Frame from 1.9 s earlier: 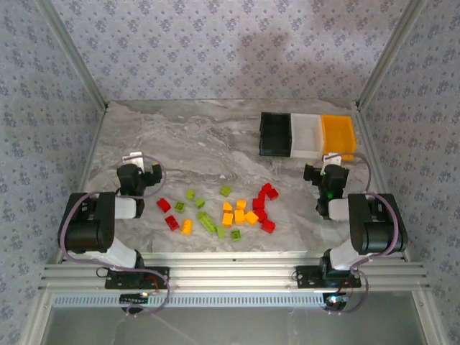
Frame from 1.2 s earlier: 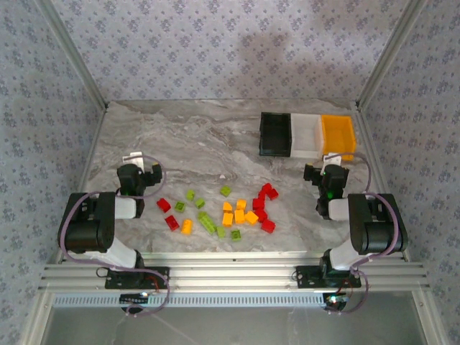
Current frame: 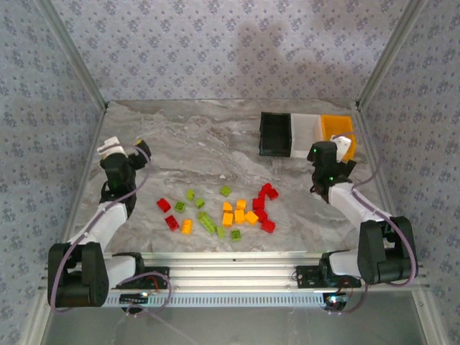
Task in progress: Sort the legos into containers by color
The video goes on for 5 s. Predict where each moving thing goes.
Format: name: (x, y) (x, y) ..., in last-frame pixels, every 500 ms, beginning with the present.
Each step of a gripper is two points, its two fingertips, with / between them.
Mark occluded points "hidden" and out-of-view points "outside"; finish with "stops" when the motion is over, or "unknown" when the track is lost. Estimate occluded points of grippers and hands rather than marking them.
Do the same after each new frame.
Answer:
joined black, white and orange bins: (307, 136) (307, 136) (305, 135) (283, 136) (231, 153) (231, 155) stops
robot's left gripper: (114, 153)/(138, 142) (131, 165)/(143, 146) (147, 167)/(160, 152) (148, 175)/(162, 160) (145, 186)/(159, 172) (145, 194)/(159, 179) (144, 195)/(159, 179) (147, 195)/(162, 180) (153, 200)/(166, 186) (155, 204)/(168, 189) (155, 204)/(168, 189)
robot's right gripper: (322, 149)/(346, 160) (318, 136)/(340, 149) (315, 136)/(328, 142) (296, 140)/(300, 141) (245, 156)/(250, 157) (245, 159)/(249, 159) (246, 159)/(250, 159) (238, 156)/(257, 157) (256, 200)/(275, 201) (251, 200)/(269, 202) (256, 199)/(266, 201)

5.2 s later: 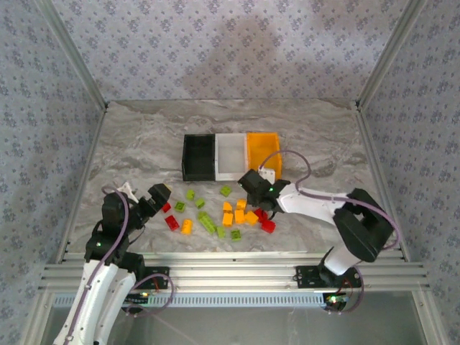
red lego brick: (164, 205) (164, 205) (164, 205) (164, 205) (165, 205) (165, 204) hidden (266, 157) stops
robot's left gripper: (155, 203)/(168, 188) (152, 207)/(166, 191) (148, 212)/(163, 197) (152, 210)/(166, 196) (156, 208)/(166, 201) (165, 200)/(171, 196) (238, 153)/(246, 152) (260, 142)/(272, 142) (248, 146)/(269, 145) (196, 181)/(219, 180) (167, 195)/(190, 190)
robot's right gripper: (254, 195)/(265, 197) (261, 154)/(271, 156) (258, 150)/(275, 153) (257, 169)/(274, 172) (260, 168)/(276, 172) (267, 171)/(283, 176) (281, 182)/(297, 189) (288, 188)/(304, 195) (285, 188)/(302, 195) (250, 202)/(267, 202) (238, 200)/(254, 201)

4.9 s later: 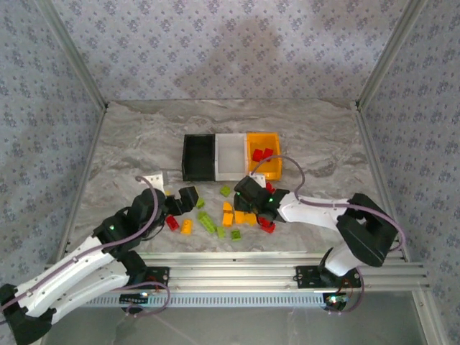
robot's left gripper: (170, 193)/(193, 188) (161, 197)/(185, 192) (158, 199)/(182, 193) (155, 202)/(179, 194) (166, 200)/(187, 194) (179, 192)/(194, 190) (187, 191)/(196, 191) (187, 182)/(192, 182) (192, 151)/(199, 150) (191, 147)/(217, 145) (174, 187)/(198, 184)
robot's right gripper: (240, 200)/(256, 201) (239, 200)/(248, 201) (233, 169)/(240, 169) (225, 147)/(239, 148) (232, 157)/(249, 158) (241, 166)/(258, 168) (249, 162)/(266, 165) (255, 164)/(272, 168) (259, 177)/(276, 181) (255, 196)/(272, 198) (223, 208)/(240, 205)

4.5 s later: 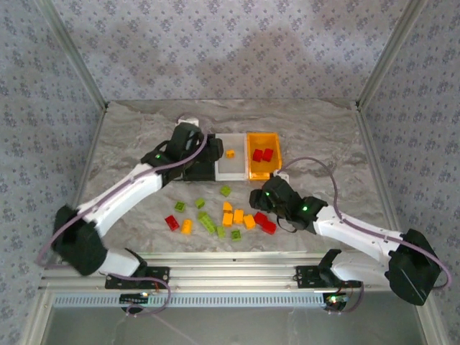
orange lego brick: (227, 207) hidden hidden hidden hidden (234, 162) hidden hidden (236, 162) stops
robot's left gripper: (192, 147)/(217, 145) (174, 187)/(197, 184) (161, 199)/(184, 193) (160, 199)/(183, 193) (158, 200)/(181, 194) (153, 206)/(177, 197) (152, 216)/(173, 207) (162, 225)/(179, 217) (163, 225)/(171, 222) (189, 195)/(196, 194) (250, 150)/(257, 151)
robot's right gripper: (254, 196)/(271, 199) (223, 208)/(240, 205) (223, 208)/(236, 204) (224, 206)/(232, 204) (229, 157)/(236, 157) (224, 150)/(239, 150) (228, 158)/(245, 157) (237, 170)/(254, 170) (240, 173)/(257, 173) (255, 177)/(272, 179) (275, 190)/(293, 194)

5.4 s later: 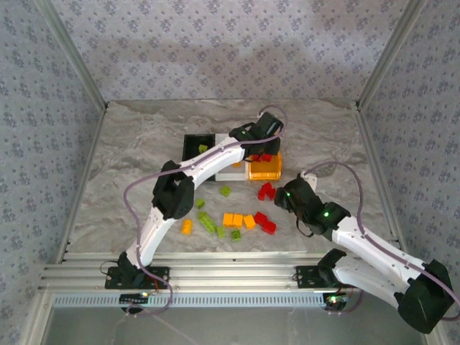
small red lego brick: (262, 195) (262, 195) (262, 195) hidden hidden hidden hidden (259, 162) hidden hidden hidden
robot's left gripper: (267, 144)/(274, 145) (261, 144)/(279, 147) (233, 151)/(257, 153) (190, 197)/(214, 197) (173, 205)/(195, 201) (169, 205)/(191, 201) (167, 207)/(190, 202) (163, 212)/(187, 207) (165, 212)/(187, 208) (171, 207)/(190, 204) (173, 206)/(183, 205)
robot's right gripper: (281, 193)/(298, 198) (282, 193)/(300, 199) (271, 200)/(289, 204) (258, 196)/(272, 199) (255, 191)/(265, 193) (258, 190)/(264, 191) (261, 155)/(266, 157) (255, 150)/(269, 153) (251, 162)/(267, 164) (256, 169)/(273, 172) (258, 169)/(275, 173)

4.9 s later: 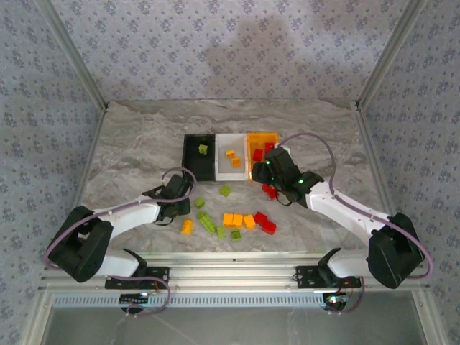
green lego brick: (225, 190) (225, 190) (225, 190) (225, 190) hidden hidden hidden hidden (198, 164) stops
robot's left gripper: (172, 206)/(185, 205) (180, 190)/(188, 188) (196, 153)/(205, 151) (194, 150)/(219, 148) (168, 195)/(192, 190) (161, 207)/(184, 201) (160, 208)/(183, 201) (164, 212)/(187, 206) (168, 218)/(190, 213) (178, 230)/(193, 230) (179, 226)/(189, 226)
robot's right gripper: (257, 169)/(274, 172) (260, 172)/(276, 175) (265, 175)/(281, 179) (244, 192)/(264, 191) (217, 193)/(237, 189) (218, 190)/(233, 187) (219, 190)/(228, 188) (195, 158)/(205, 157) (191, 151)/(211, 149) (212, 167)/(232, 166) (218, 167)/(238, 165)

